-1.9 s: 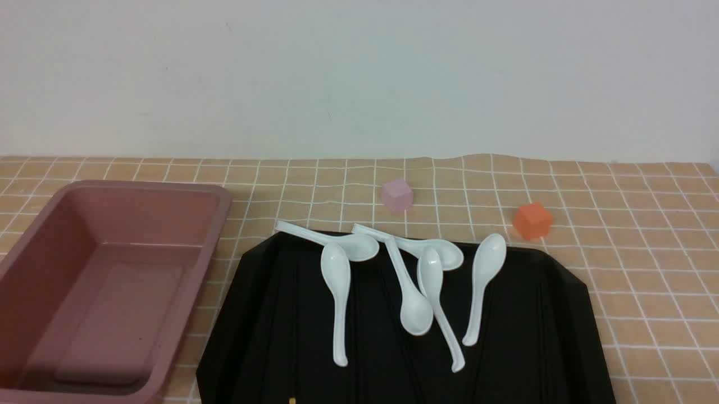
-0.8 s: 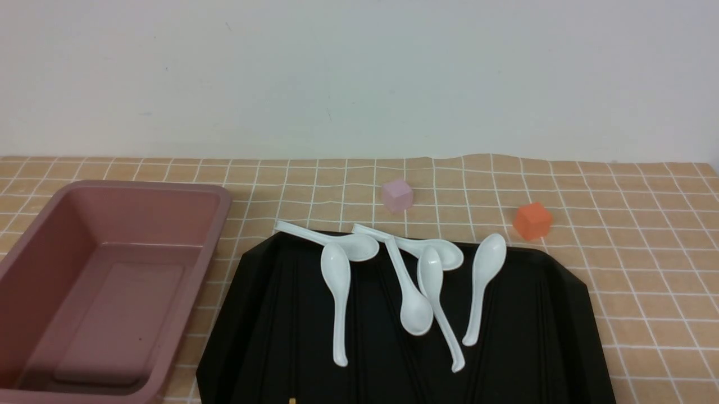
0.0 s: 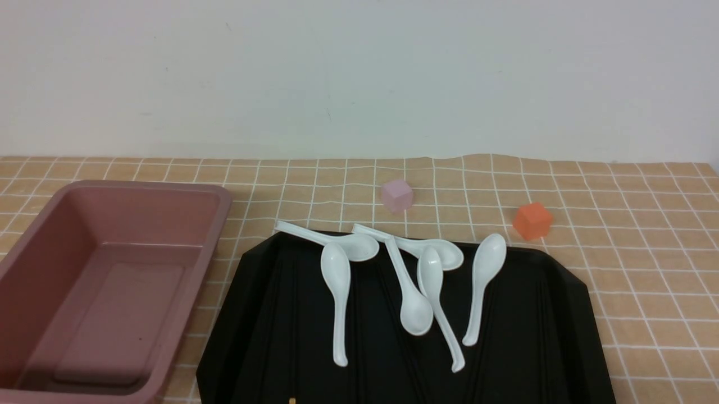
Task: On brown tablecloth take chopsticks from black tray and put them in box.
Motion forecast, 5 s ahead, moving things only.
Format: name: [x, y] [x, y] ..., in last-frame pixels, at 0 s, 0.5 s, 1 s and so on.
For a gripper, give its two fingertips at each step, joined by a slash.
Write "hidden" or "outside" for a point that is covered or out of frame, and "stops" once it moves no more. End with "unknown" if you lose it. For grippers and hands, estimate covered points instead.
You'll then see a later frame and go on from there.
robot's left gripper: outside outside/[37, 389] [91, 395]/[91, 395] [213, 374]/[213, 374] [260, 365]/[282, 362] [252, 363]/[291, 357] [265, 357]/[303, 349] [270, 337]/[309, 328] [263, 351]/[309, 341] [252, 350]/[301, 342] [279, 358]/[290, 356]

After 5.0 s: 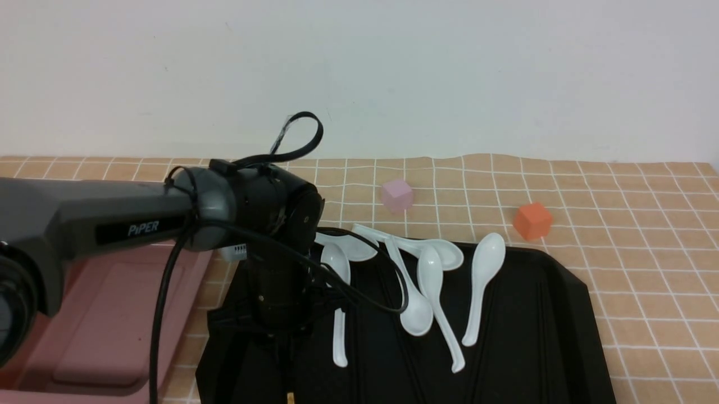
black chopstick with gold band: [286, 327] [214, 308] [142, 290] [85, 284] [89, 319] stops
black chopstick with gold band: [290, 327] [219, 305] [148, 284] [102, 275] [146, 307] stops
robot's left gripper: [279, 358]/[290, 356] [291, 341]/[301, 339] [133, 249]/[146, 247] [80, 286]/[95, 284] [55, 273]/[67, 272] [22, 288]/[22, 288] [47, 347]/[47, 347] [53, 391]/[53, 391] outside outside outside

